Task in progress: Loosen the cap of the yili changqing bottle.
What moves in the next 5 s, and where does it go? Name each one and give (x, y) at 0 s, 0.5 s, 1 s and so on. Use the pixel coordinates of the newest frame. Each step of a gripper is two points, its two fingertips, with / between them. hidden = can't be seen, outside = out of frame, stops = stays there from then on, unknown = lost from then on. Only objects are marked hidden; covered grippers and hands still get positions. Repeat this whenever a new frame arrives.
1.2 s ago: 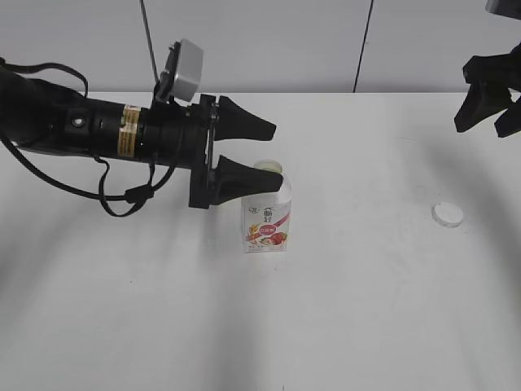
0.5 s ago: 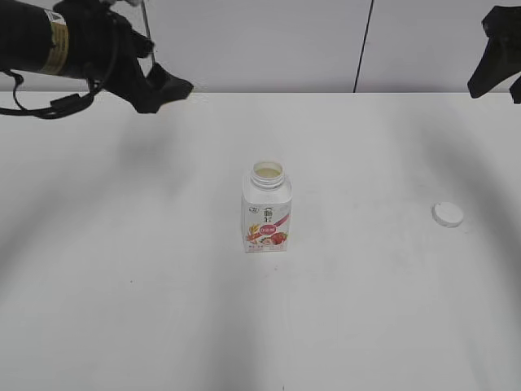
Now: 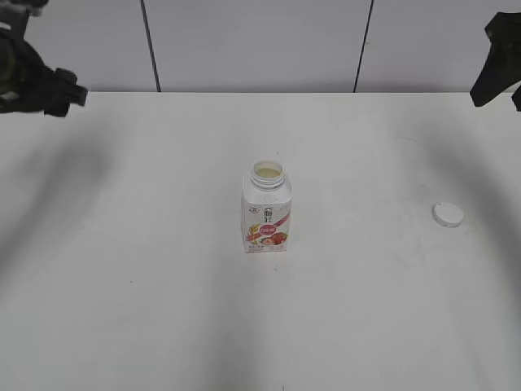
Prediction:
robot's left gripper: (11, 81)/(61, 93) (36, 155)/(89, 153) outside/(13, 172) outside outside stops
robot's right gripper: (476, 101)/(511, 106) (478, 102)/(513, 106) outside outside outside outside outside stops

